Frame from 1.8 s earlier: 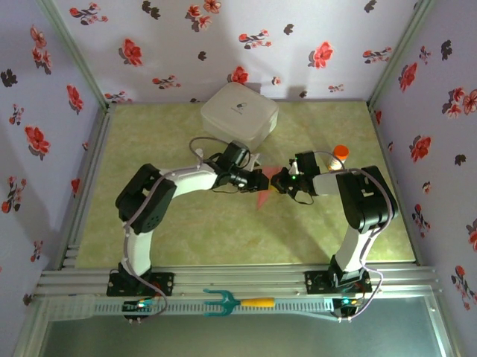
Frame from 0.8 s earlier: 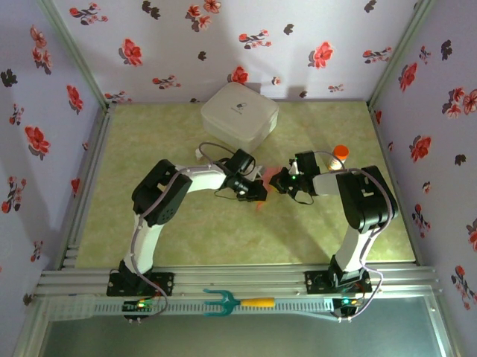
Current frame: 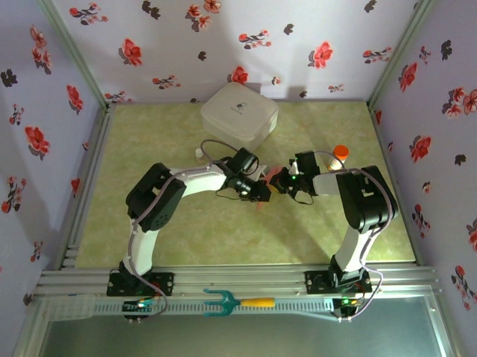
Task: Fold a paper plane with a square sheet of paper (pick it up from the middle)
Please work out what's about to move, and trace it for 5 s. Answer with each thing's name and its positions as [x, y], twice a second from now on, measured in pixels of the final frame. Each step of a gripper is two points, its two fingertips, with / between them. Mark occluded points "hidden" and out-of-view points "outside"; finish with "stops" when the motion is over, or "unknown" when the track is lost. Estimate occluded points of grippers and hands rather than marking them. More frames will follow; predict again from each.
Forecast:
robot's left gripper: [269, 201]/[271, 201] [268, 205]/[269, 205] [264, 209]/[266, 209] [261, 212]/[263, 212] [257, 212]/[257, 212] [269, 188]/[270, 188] [265, 196]/[265, 196] [261, 202]/[262, 202] stops
robot's right gripper: [270, 184]/[270, 185] [270, 184]/[270, 185] [270, 184]/[270, 185] [270, 184]/[271, 185] [270, 184]/[271, 185] [270, 184]/[271, 185] [270, 184]/[271, 185] [275, 180]/[276, 180] [267, 189]/[267, 189] [270, 184]/[271, 184] [277, 175]/[277, 176]

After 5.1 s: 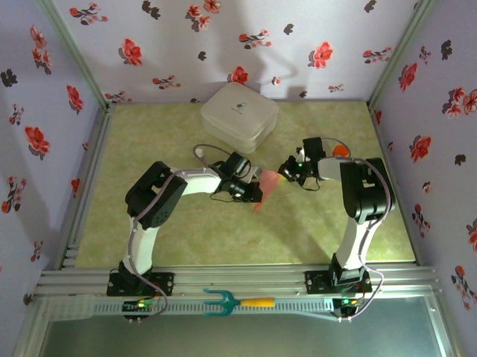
robot's left gripper: [262, 202]/[262, 202] [262, 202]/[262, 202] [262, 203]/[262, 203] [264, 195]/[265, 195] [272, 188]/[274, 188] [269, 195]/[270, 195] stops
robot's right gripper: [279, 173]/[280, 174] [286, 163]/[287, 164] [273, 178]/[273, 178] [274, 182]/[275, 182] [274, 181]/[275, 182] [274, 181]/[275, 182] [273, 178]/[273, 178] [275, 181]/[275, 181] [286, 169]/[286, 169] [274, 177]/[274, 178] [272, 183]/[272, 184]

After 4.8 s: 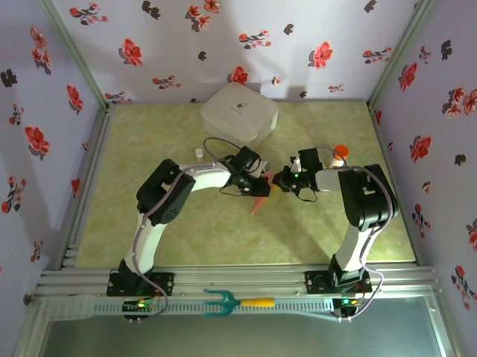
pink paper plane: [265, 188] [265, 188] [265, 188] [265, 188] [263, 189] [261, 190] [261, 190] [262, 190] [263, 190] [264, 190] [255, 187]
robot's left gripper: [269, 196]/[269, 196] [269, 192]/[271, 192] [261, 210]/[263, 210] [256, 214]/[258, 214] [246, 217]/[247, 217] [242, 198]/[246, 198] [249, 198]/[254, 197] [250, 200]/[256, 198] [254, 201]/[259, 200] [257, 203]/[261, 202] [257, 200]/[257, 200]
robot's right gripper: [272, 183]/[272, 184] [272, 183]/[272, 184] [272, 183]/[273, 184] [272, 183]/[273, 184] [272, 183]/[272, 183] [262, 187]/[262, 188] [270, 186]/[272, 187] [272, 193]/[274, 195] [271, 197]/[273, 198] stops

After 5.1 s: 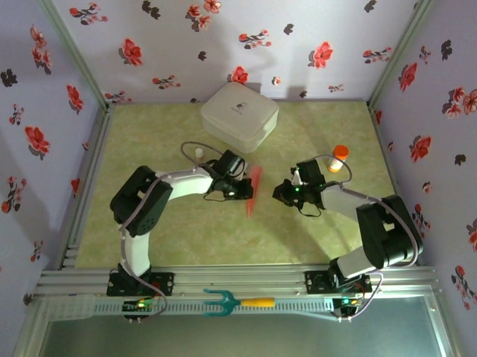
pink paper plane: [253, 187] [247, 188] [241, 189] [237, 190] [238, 190] [236, 190] [233, 190] stops
robot's left gripper: [252, 197]/[252, 197] [231, 193]/[232, 193] [232, 197]/[233, 197] [231, 197]/[235, 198] [231, 198]/[237, 199] [229, 199]/[238, 199] [226, 200]/[237, 200] [221, 183]/[234, 182] [152, 171]/[175, 164] [128, 172]/[154, 168] [124, 170]/[150, 166]
robot's right gripper: [273, 196]/[275, 197] [275, 193]/[277, 194] [274, 194]/[276, 195] [274, 194]/[276, 196] [273, 194]/[276, 196] [273, 194]/[276, 196] [274, 190]/[278, 192] [297, 166]/[308, 168] [315, 165]/[333, 164] [324, 166]/[342, 168] [321, 164]/[346, 169]

